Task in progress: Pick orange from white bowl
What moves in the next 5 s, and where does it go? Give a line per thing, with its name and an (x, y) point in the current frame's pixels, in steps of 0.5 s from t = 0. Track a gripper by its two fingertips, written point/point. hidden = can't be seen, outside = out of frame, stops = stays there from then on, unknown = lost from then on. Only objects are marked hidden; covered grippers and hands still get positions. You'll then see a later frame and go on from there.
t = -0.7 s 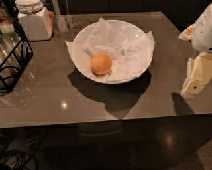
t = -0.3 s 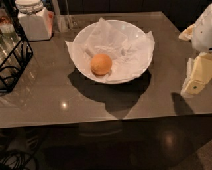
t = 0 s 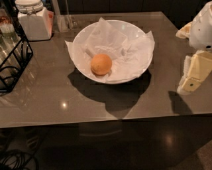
robot gripper: (182, 92)/(178, 35) (158, 74)/(153, 25) (149, 68)/(144, 22) (141, 69)/(139, 26) (133, 69)/(132, 34) (128, 68)/(127, 39) (119, 71)/(118, 42) (113, 71)/(111, 46) (109, 74)/(109, 51) (107, 77)/(107, 55) (103, 76)/(105, 55)

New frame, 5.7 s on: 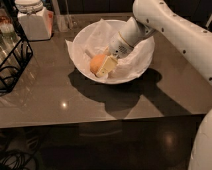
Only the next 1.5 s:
orange: (100, 64) (109, 60) (117, 55) (122, 52)
robot gripper: (99, 76)/(101, 56) (108, 73)/(109, 50) (116, 69)/(117, 44) (122, 67)/(122, 40)

